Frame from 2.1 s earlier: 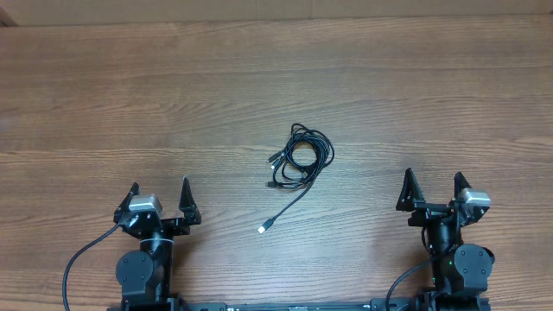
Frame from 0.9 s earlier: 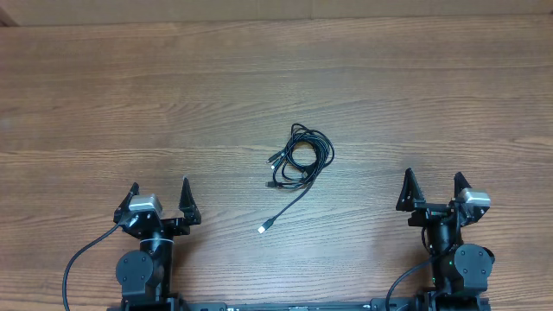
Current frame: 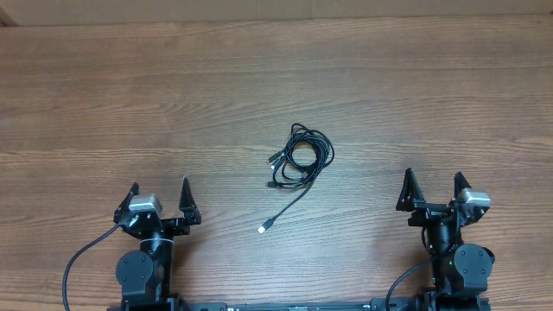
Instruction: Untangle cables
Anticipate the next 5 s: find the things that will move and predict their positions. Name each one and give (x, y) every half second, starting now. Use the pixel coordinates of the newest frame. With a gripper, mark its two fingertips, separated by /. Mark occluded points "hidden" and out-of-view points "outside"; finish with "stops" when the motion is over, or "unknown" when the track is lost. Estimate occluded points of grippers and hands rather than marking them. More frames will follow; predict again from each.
robot's left gripper: (140, 185)/(185, 180) (140, 185)/(185, 180) (143, 187)/(188, 183) (142, 182)/(189, 179) (160, 140)/(206, 149) (219, 99)/(257, 122) (261, 103)/(295, 126) (266, 125)/(297, 144) (274, 117)/(308, 139) (275, 127)/(307, 144) (284, 137)/(302, 146)

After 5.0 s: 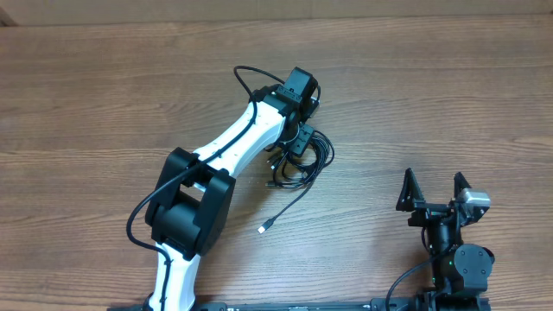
tangled black cable bundle: (302, 161) (302, 161) (302, 161) (302, 161) (306, 164) (311, 169) (317, 174) stops
robot's left gripper: (283, 137)/(302, 146) (285, 135)/(303, 144) (287, 135)/(302, 143) (276, 152)/(302, 160) (273, 163)/(309, 173) (265, 177)/(302, 165) (296, 184)/(329, 165) (299, 174)/(314, 163) (294, 176)/(312, 162) (294, 179)/(312, 165) (294, 174)/(310, 160)

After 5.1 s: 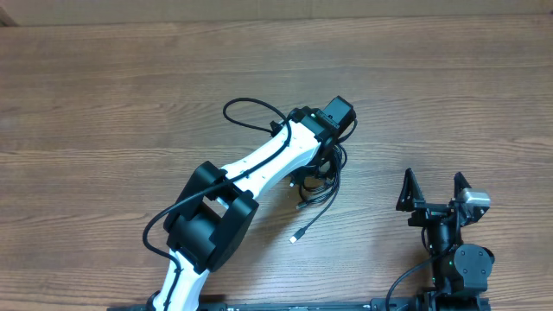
tangled black cable bundle: (319, 175) (313, 172) (301, 158) (299, 149) (307, 155) stops
robot's left gripper: (295, 172)/(313, 158) (295, 173)/(307, 166) (275, 136)/(280, 136) (276, 124)/(301, 140) (263, 131)/(301, 139) (267, 148)/(302, 130) (290, 169)/(314, 141) (286, 171)/(307, 145) (287, 168)/(304, 146) (289, 162)/(304, 141) (293, 158)/(298, 152)

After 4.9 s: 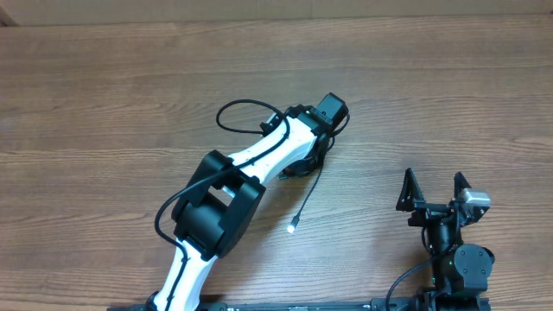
tangled black cable bundle: (307, 154) (306, 155) (307, 142) (309, 149) (314, 145) (319, 137) (328, 133) (353, 147) (367, 159) (366, 162) (361, 160)
robot's left gripper: (292, 159)/(299, 151) (295, 155)/(295, 155) (296, 137)/(296, 137) (291, 135)/(291, 135) (324, 156)/(324, 156) (312, 129)/(313, 129) (311, 125)/(311, 125) (339, 140)/(339, 140) (358, 154)/(358, 154) (357, 154)/(357, 154) (351, 153)/(352, 153)
robot's right gripper: (411, 171)/(456, 175) (411, 171)/(455, 175) (411, 171)/(456, 175) (411, 171)/(456, 175) (404, 172)/(448, 172) (393, 184)/(432, 179) (388, 182)/(424, 184) (375, 175)/(403, 177) (381, 167)/(403, 171) (385, 166)/(386, 166) (385, 168)/(385, 168)

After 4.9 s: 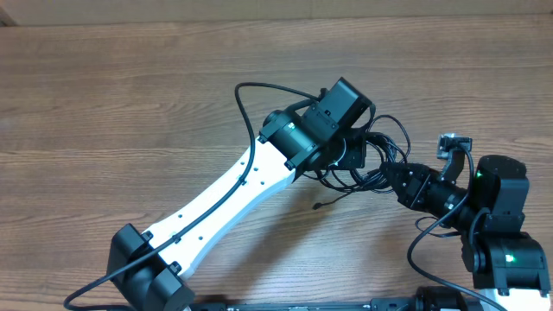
tangled black cable bundle: (363, 162) (355, 155) (350, 142) (341, 133) (339, 139) (343, 142) (355, 149) (365, 156) (368, 156) (370, 157) (364, 159)
robot's left gripper: (352, 154)/(352, 154) (341, 145)/(341, 145) (334, 138)/(334, 138) (323, 129)/(323, 129) (325, 130)/(325, 130) (333, 130)/(334, 130) (338, 132)/(339, 132) (355, 137)/(356, 137) (360, 140)/(360, 140) (362, 143)/(363, 143) (356, 144)/(356, 144)
robot's right gripper: (385, 168)/(385, 168) (385, 170)/(385, 170) (384, 173)/(384, 173) (384, 175)/(384, 175) (373, 171)/(394, 179) (371, 170)/(396, 179) (372, 172)/(395, 181) (374, 172)/(386, 175) (376, 171)/(383, 173) stops

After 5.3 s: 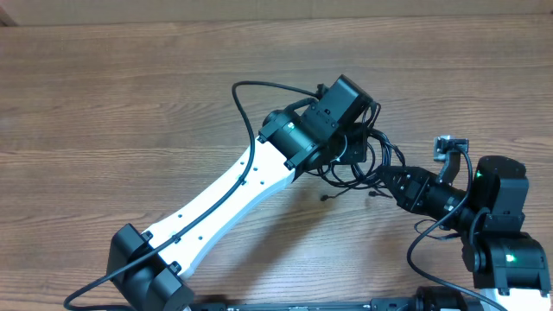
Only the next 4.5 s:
tangled black cable bundle: (359, 161) (356, 158) (353, 156) (351, 154) (349, 156) (348, 158) (353, 160) (359, 162) (354, 161) (352, 161)
robot's left gripper: (352, 146)/(353, 146) (348, 145)/(348, 145) (344, 139)/(344, 138) (339, 144)/(339, 144) (339, 145)/(339, 145) (340, 146)/(340, 146) (351, 145)/(351, 145) (349, 148)/(349, 148) (344, 149)/(344, 149) (321, 143)/(321, 143)
robot's right gripper: (380, 172)/(380, 172) (380, 173)/(380, 173) (379, 176)/(379, 176) (377, 162)/(402, 170) (384, 157)/(409, 169) (382, 158)/(404, 170) (383, 159)/(404, 170) (398, 170)/(425, 190) (399, 179)/(425, 199) (404, 185)/(431, 205)

